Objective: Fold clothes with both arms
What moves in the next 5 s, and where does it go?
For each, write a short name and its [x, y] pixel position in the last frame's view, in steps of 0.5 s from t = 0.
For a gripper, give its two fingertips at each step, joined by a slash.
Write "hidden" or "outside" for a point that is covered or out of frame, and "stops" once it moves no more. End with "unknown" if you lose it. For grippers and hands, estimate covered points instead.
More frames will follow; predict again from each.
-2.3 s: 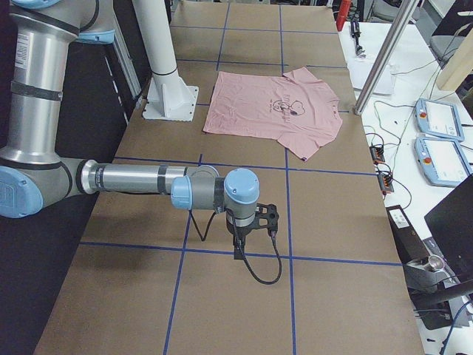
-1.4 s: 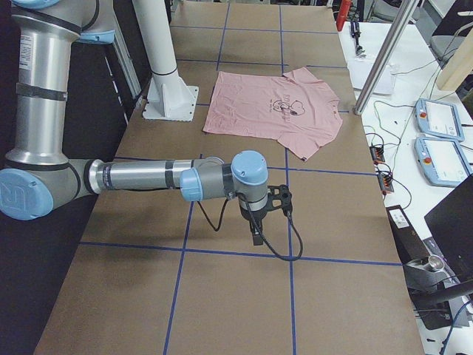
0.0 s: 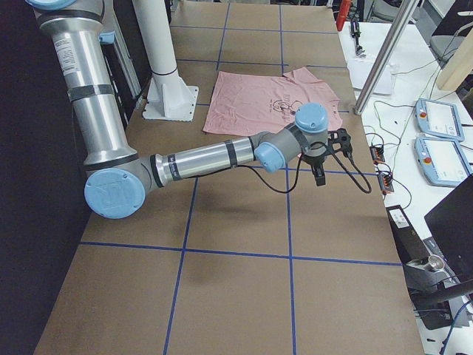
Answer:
robot's right gripper: [313, 160]/[319, 182] [316, 139]/[318, 156] [308, 143]/[310, 156] [306, 149]/[307, 159] [304, 155]/[305, 164] [303, 156]/[304, 164] [304, 153]/[305, 161] [304, 155]/[305, 162] [304, 158]/[304, 159] [308, 146]/[308, 146] [308, 123]/[308, 124]

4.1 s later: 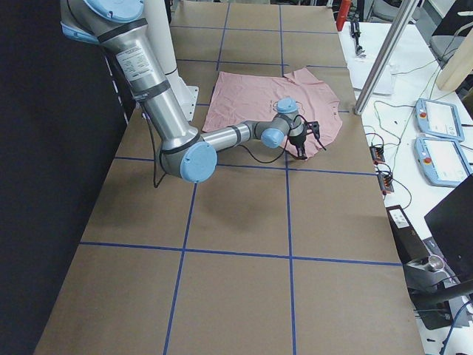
robot's left gripper: outside/[286, 2] outside/[286, 2] outside/[285, 2] outside/[285, 2] [295, 5]/[286, 10] [305, 25]/[301, 30] [309, 47]/[307, 52] [308, 62]/[307, 68] [307, 67]/[306, 72] [306, 70]/[305, 72] [305, 72]/[305, 72]
robot's right gripper: [305, 158]/[305, 159] [309, 142]/[309, 143] [308, 121]/[308, 122] [305, 113]/[304, 115] [308, 100]/[309, 111] [320, 113]/[326, 128] [325, 142]/[335, 160] [321, 150]/[331, 170] stops

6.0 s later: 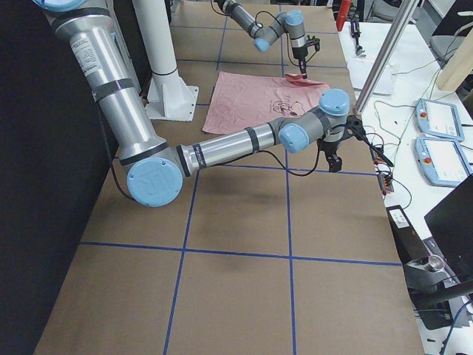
robot's left gripper: [305, 79]/[305, 79] [302, 87]/[302, 89] [296, 75]/[293, 83] [280, 63]/[276, 69] [254, 57]/[250, 62] [236, 65]/[234, 69] [227, 70]/[225, 73] [223, 72]/[223, 75] stops
robot's right gripper: [321, 151]/[332, 170] [321, 149]/[332, 168] [301, 131]/[307, 150] [251, 113]/[250, 129] [216, 109]/[212, 122] [209, 109]/[205, 122] stops

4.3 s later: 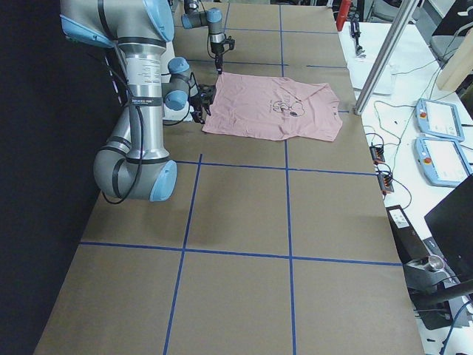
pink t-shirt: [271, 108] [271, 108] [271, 108] [271, 108] [271, 108] [271, 108] [271, 108] [267, 105] [262, 101] stops
robot's left gripper: [221, 74]/[221, 76] [221, 75]/[221, 75] [221, 75]/[221, 75] [221, 75]/[221, 76] [221, 76]/[221, 76] [221, 76]/[221, 76] [221, 76]/[221, 76] [221, 76]/[221, 76] [218, 71]/[218, 71] [208, 41]/[208, 41] [215, 37]/[214, 37]
robot's right gripper: [208, 110]/[204, 124] [208, 111]/[204, 124] [207, 120]/[203, 131] [205, 127]/[202, 135] [205, 127]/[202, 133] [206, 126]/[204, 133] [208, 125]/[206, 131] [207, 129]/[207, 129] [209, 124]/[209, 124] [200, 102]/[200, 102] [204, 93]/[204, 94]

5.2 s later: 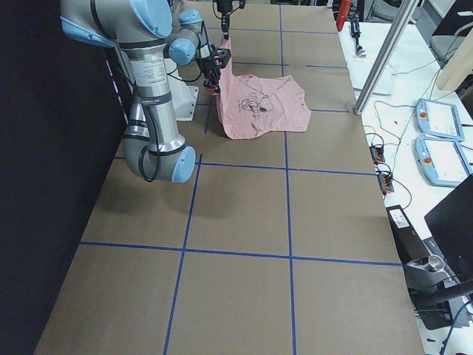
pink t-shirt: [259, 102] [265, 103] [269, 104] stops
robot's left gripper: [224, 40]/[224, 40] [251, 43]/[251, 43] [267, 50]/[267, 50] [281, 63]/[281, 63] [283, 70]/[283, 71] [282, 65]/[281, 69] [265, 55]/[263, 62] [248, 65]/[248, 71] [243, 72]/[243, 77] [240, 76]/[240, 79] [239, 78]/[239, 80]
robot's right gripper: [216, 93]/[215, 93] [255, 99]/[255, 99] [283, 108]/[283, 108] [297, 124]/[297, 124] [298, 130]/[298, 130] [300, 126]/[299, 132] [298, 122]/[301, 136] stops

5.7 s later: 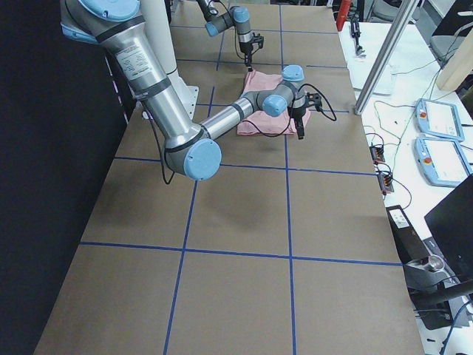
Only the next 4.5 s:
pink t-shirt: [273, 104] [284, 95] [294, 86] [296, 86] stops
robot's left gripper: [252, 72]/[252, 72] [287, 62]/[287, 62] [317, 59]/[317, 59] [320, 53]/[318, 60] [319, 49]/[315, 59] stops
robot's right gripper: [297, 125]/[301, 139] [297, 126]/[300, 139] [297, 126]/[300, 139] [297, 120]/[299, 133] [298, 101]/[297, 113] [295, 100]/[294, 109] [291, 104]/[291, 112] [289, 108]/[289, 113] [288, 110]/[288, 112] [288, 109]/[288, 109]

